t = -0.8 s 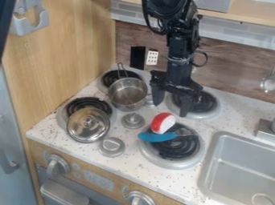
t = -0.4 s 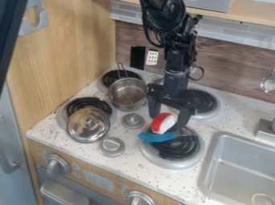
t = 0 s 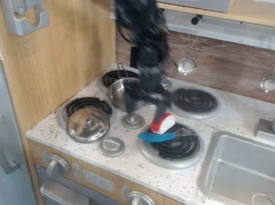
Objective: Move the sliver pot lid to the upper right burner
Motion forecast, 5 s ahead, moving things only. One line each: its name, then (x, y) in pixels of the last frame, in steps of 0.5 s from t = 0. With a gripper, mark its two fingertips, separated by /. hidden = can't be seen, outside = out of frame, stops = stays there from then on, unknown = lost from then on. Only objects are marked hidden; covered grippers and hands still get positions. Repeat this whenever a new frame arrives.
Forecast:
silver pot lid: (88, 125) (88, 125) (88, 125) (88, 124) (89, 123) (89, 123) (91, 119) (134, 102) (177, 86) (190, 93) (190, 101)
black robot gripper: (130, 114)/(156, 122) (93, 116)/(119, 120) (70, 118)/(98, 119) (72, 122)/(99, 122) (77, 123)/(97, 124) (82, 121)/(93, 122) (85, 117)/(96, 117) (128, 100)/(138, 102) (171, 83)/(180, 86) (185, 91)/(193, 95) (186, 99)/(194, 103)

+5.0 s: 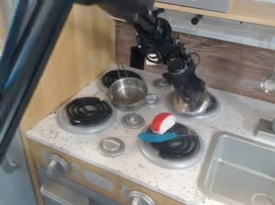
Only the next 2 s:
black robot gripper: (186, 99)/(194, 103) (189, 96)/(197, 100) (187, 94)/(198, 98) (177, 91)/(195, 97) (171, 89)/(194, 96)

